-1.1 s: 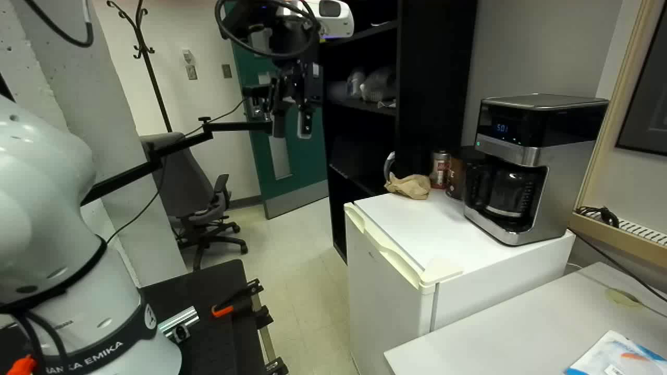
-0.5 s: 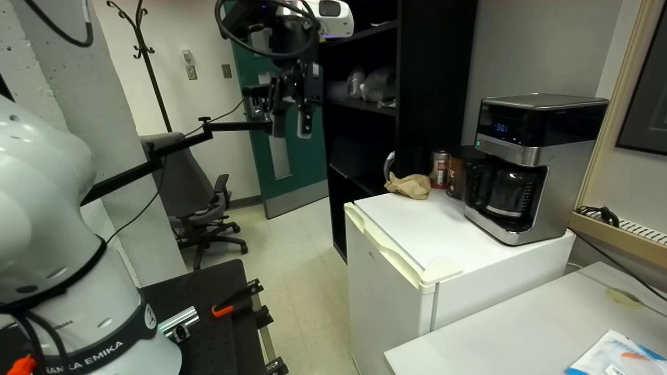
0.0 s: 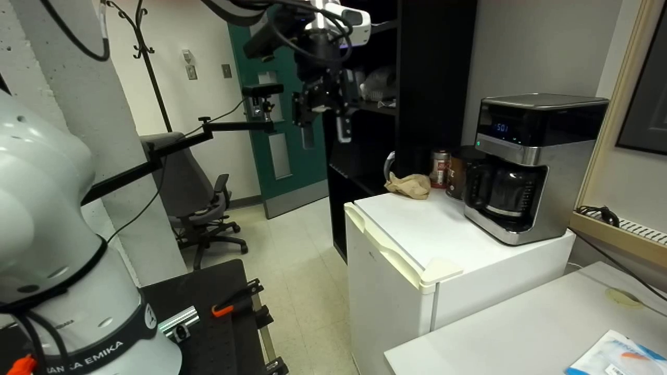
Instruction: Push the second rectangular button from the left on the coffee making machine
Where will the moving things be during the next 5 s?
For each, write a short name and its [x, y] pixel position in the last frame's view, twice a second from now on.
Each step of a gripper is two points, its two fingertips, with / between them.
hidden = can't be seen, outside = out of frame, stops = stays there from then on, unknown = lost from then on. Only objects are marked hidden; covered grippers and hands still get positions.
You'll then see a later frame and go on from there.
gripper: [345, 143]/[313, 149] [422, 136]/[380, 152] [470, 135]/[434, 153] [482, 142]/[472, 148] [493, 146]/[493, 146] [509, 144]/[509, 144] stops

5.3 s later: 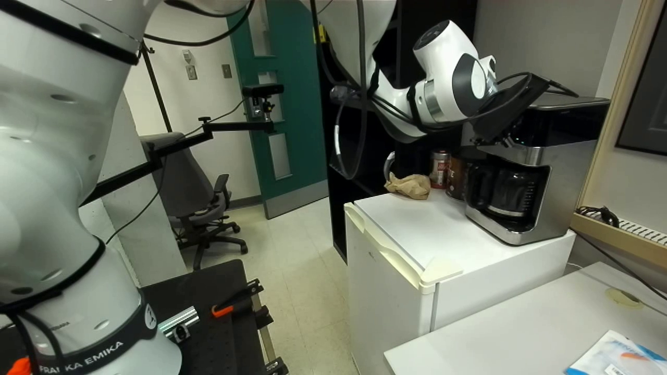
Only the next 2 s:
gripper: [511, 144]/[511, 145] [512, 146]/[511, 146] [512, 148]/[512, 148] [518, 150]/[517, 150] [518, 157]/[518, 157]

